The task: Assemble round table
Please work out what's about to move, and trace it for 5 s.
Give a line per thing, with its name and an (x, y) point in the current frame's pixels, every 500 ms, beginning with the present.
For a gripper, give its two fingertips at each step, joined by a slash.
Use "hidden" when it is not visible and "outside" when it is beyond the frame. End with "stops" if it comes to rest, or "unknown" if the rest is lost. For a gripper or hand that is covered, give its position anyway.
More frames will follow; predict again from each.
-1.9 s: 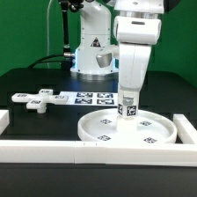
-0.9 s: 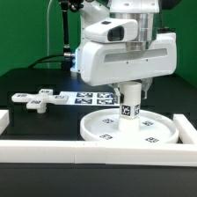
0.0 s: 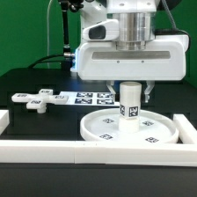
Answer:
gripper: (120, 101)/(141, 102) (123, 100)/(140, 103) (128, 99)/(139, 104) (129, 100)/(131, 105) (134, 101)/(127, 106) (136, 100)/(126, 107) (136, 98)/(136, 106) (128, 98)/(145, 103) (126, 99)/(153, 100) (120, 101)/(153, 98) (116, 102)/(148, 96)

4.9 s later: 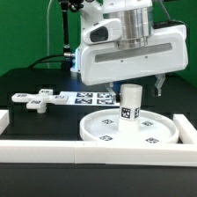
white round tabletop: (129, 129) (129, 129) (129, 129) (129, 129) (129, 129) (129, 129) (129, 129) (129, 129) (126, 128) (125, 128) (123, 128)
white cylindrical table leg: (131, 103) (131, 103) (131, 103) (131, 103) (131, 103) (131, 103) (131, 103) (130, 103) (128, 103) (126, 103) (124, 103)
gripper: (119, 102)/(151, 96) (116, 104)/(145, 96) (128, 105)/(145, 96) (128, 106)/(136, 96) (140, 106)/(132, 97) (142, 106)/(124, 97) (141, 106)/(118, 97) (136, 105)/(122, 99) (129, 105)/(122, 98) (124, 104)/(124, 97) (114, 103)/(124, 97)

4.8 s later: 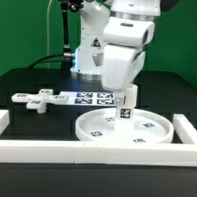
white round tabletop: (125, 128) (121, 128) (125, 128) (127, 129) (129, 129) stops
white cylindrical table leg: (126, 103) (121, 103) (125, 103) (127, 103) (129, 104) (130, 104) stops
gripper: (119, 104)/(125, 97) (111, 103)/(126, 98) (115, 102)/(134, 99) (118, 101)/(138, 101) (122, 100)/(141, 102) (125, 99)/(141, 103) (131, 99)/(137, 104) (137, 99)/(132, 105) (139, 96)/(136, 105) (136, 97)/(143, 103) (134, 92)/(160, 95)

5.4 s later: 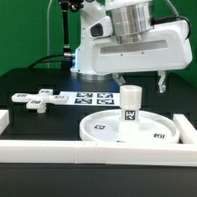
gripper: (129, 92)/(158, 91) (126, 91)/(157, 90) (101, 84)/(132, 81) (100, 86)/(130, 82) (91, 88)/(117, 82) (65, 88)/(89, 82) (46, 88)/(72, 82) (32, 85)/(60, 82) (38, 88)/(66, 83) (21, 89)/(49, 86) (23, 91)/(50, 87)

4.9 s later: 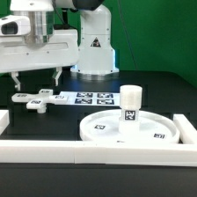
gripper: (22, 90)/(49, 86) (27, 93)/(53, 88) (28, 95)/(53, 90) (28, 98)/(53, 92) (29, 100)/(53, 94) (28, 101)/(53, 95) (27, 102)/(52, 96) (27, 101)/(53, 95) (27, 102)/(52, 96) (27, 103)/(51, 97) (30, 102)/(47, 98)

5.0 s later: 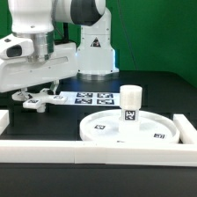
white cross-shaped table base: (40, 99) (56, 90) (75, 83) (95, 77) (115, 71) (124, 69) (129, 68) (133, 68) (131, 73) (130, 78) (130, 81)
gripper: (30, 102)/(47, 98) (47, 92)/(64, 88) (79, 80)/(98, 76) (82, 82)/(100, 78) (111, 71)/(129, 66) (113, 69)/(131, 65) (124, 65)/(142, 60) (125, 70)/(142, 65) (122, 75)/(140, 70) (121, 81)/(138, 75) (121, 85)/(139, 79)

